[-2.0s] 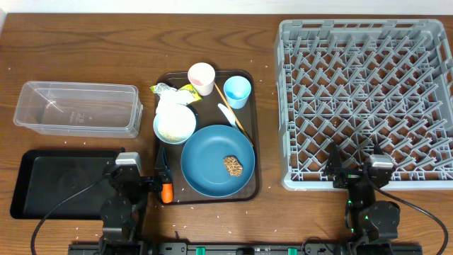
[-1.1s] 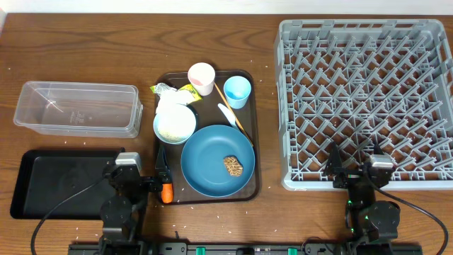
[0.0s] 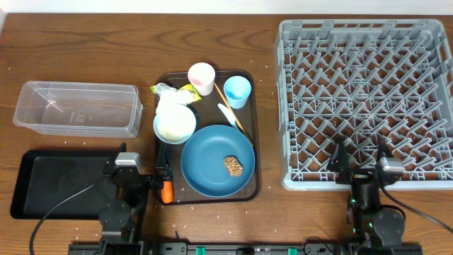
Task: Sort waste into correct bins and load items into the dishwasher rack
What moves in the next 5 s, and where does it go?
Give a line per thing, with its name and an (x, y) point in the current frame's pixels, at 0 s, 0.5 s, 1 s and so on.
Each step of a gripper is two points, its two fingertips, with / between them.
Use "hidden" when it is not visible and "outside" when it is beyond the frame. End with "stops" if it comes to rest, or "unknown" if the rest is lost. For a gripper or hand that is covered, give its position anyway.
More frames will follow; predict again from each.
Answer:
pink cup: (202, 78) (202, 78) (202, 78) (202, 78) (202, 78) (202, 79) (202, 80) (203, 82) (202, 77) (202, 67) (209, 67)
robot's left gripper: (128, 144)/(164, 144) (125, 133)/(163, 134) (137, 127)/(174, 122) (150, 149)/(184, 137) (162, 142)/(194, 138) (168, 93)/(198, 90) (180, 81)/(199, 80) (187, 84)/(196, 84) (188, 79)/(189, 79) (186, 67)/(187, 67) (206, 68)/(207, 68)
robot's right gripper: (340, 137)/(379, 139) (345, 117)/(386, 118) (318, 77)/(356, 81) (283, 94)/(318, 90) (280, 97)/(307, 94) (280, 98)/(303, 98) (281, 101)/(304, 101) (282, 103)/(304, 103) (282, 103)/(304, 103) (275, 91)/(298, 89) (248, 91)/(259, 72)

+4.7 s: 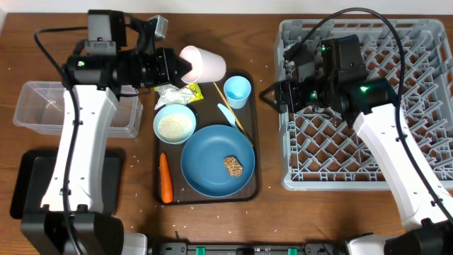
pink cup: (202, 65) (213, 68) (223, 70) (227, 70) (228, 67) (322, 64) (376, 106) (416, 138) (406, 132) stops
robot's left gripper: (193, 68)/(193, 67) (210, 68)/(210, 68) (216, 71)/(216, 71) (220, 74)/(221, 73) (216, 75)/(222, 68) (187, 69)/(202, 61) (184, 69)/(201, 61) (184, 69)/(201, 61) (184, 69)/(201, 61) (191, 82)/(213, 76) (204, 81)/(222, 81)
robot's right gripper: (258, 96)/(274, 88) (245, 89)/(255, 64) (231, 94)/(238, 60) (232, 88)/(237, 65) (235, 84)/(242, 65) (326, 78)/(344, 78) (412, 131)/(430, 146) (418, 132)/(434, 147) (406, 124)/(424, 144) (414, 108)/(433, 127) (381, 86)/(402, 98)

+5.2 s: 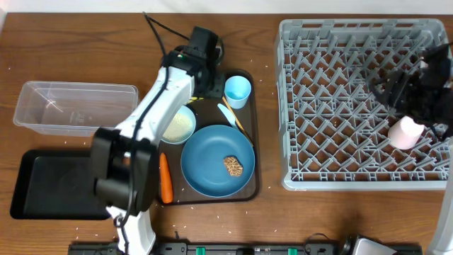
light blue cup: (237, 91) (237, 91) (237, 92) (236, 93) (233, 82) (219, 54) (227, 58) (229, 57) (231, 53) (242, 51) (250, 52)
robot's left gripper: (207, 90)/(220, 91) (211, 88)/(224, 89) (215, 86)/(228, 87) (224, 94)/(229, 95) (225, 80)/(226, 80) (217, 59)/(217, 59) (226, 65)/(226, 65) (228, 66)/(228, 66) (229, 60)/(229, 60) (232, 59)/(232, 59) (248, 57)/(248, 57)
robot's right gripper: (371, 85)/(392, 96) (366, 85)/(387, 96) (366, 85)/(388, 96) (365, 86)/(389, 97) (357, 90)/(382, 95) (286, 88)/(297, 68) (239, 91)/(252, 63) (244, 74)/(262, 47) (244, 90)/(261, 59) (261, 92)/(282, 54) (262, 95)/(282, 58)

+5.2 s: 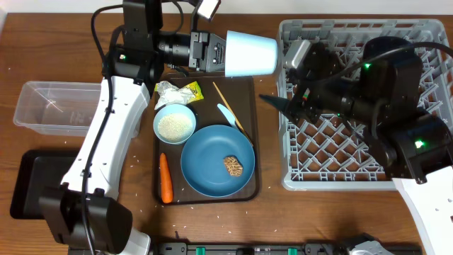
light blue cup: (251, 54) (253, 54) (255, 54) (244, 43) (243, 42) (250, 46) (249, 48) (266, 35) (297, 12) (336, 24) (382, 74)
robot's left gripper: (248, 57)/(248, 57) (252, 59)/(252, 59) (252, 60)/(252, 59) (240, 50)/(240, 50) (242, 49)/(242, 49) (248, 53)/(248, 52) (248, 53)/(248, 53) (245, 54)/(246, 49) (223, 42)/(223, 37) stops
robot's right gripper: (262, 93)/(283, 56) (260, 72)/(285, 31) (253, 75)/(274, 33) (308, 40)/(344, 20) (311, 25)/(313, 23) (275, 52)/(270, 47) (264, 57)/(259, 48) (268, 53)/(264, 41) (315, 11)/(314, 9) (342, 17)/(350, 29) (391, 76)/(407, 88)

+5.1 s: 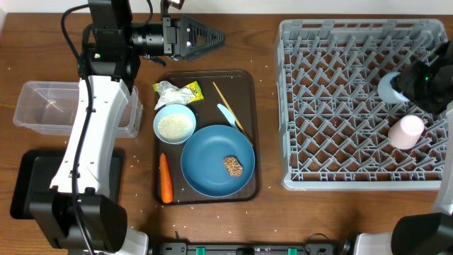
light blue cup: (394, 88) (380, 109) (366, 123) (363, 126) stops
robot's left gripper: (223, 43)/(223, 37) (223, 43)/(223, 37) (223, 43)/(223, 37) (223, 41)/(223, 36) (195, 70)/(207, 60) (156, 102)/(175, 97) (158, 100)/(177, 97) (165, 109)/(183, 107) (174, 133)/(191, 133) (165, 163)/(175, 162) (179, 160)/(202, 156)
robot's right gripper: (396, 84)/(413, 95) (379, 109)/(396, 118) (368, 119)/(389, 131) (364, 111)/(385, 120) (361, 68)/(386, 74) (322, 74)/(346, 77) (317, 76)/(341, 79) (316, 77)/(340, 80) (317, 81)/(342, 85) stops

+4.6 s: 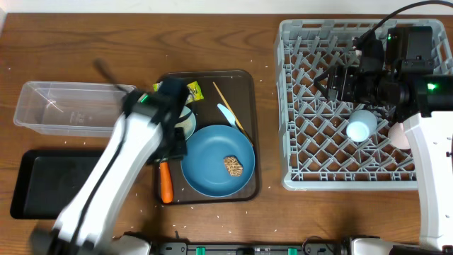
robot's left gripper: (157, 161)/(172, 158) (189, 159)/(210, 158) (225, 167)/(244, 175) (245, 172)/(261, 183) (249, 158)/(264, 163) (241, 152)/(256, 152) (247, 156)/(258, 155) (246, 163)/(252, 162) (246, 162)/(248, 162) (254, 168)/(257, 168) (249, 170)/(250, 171)

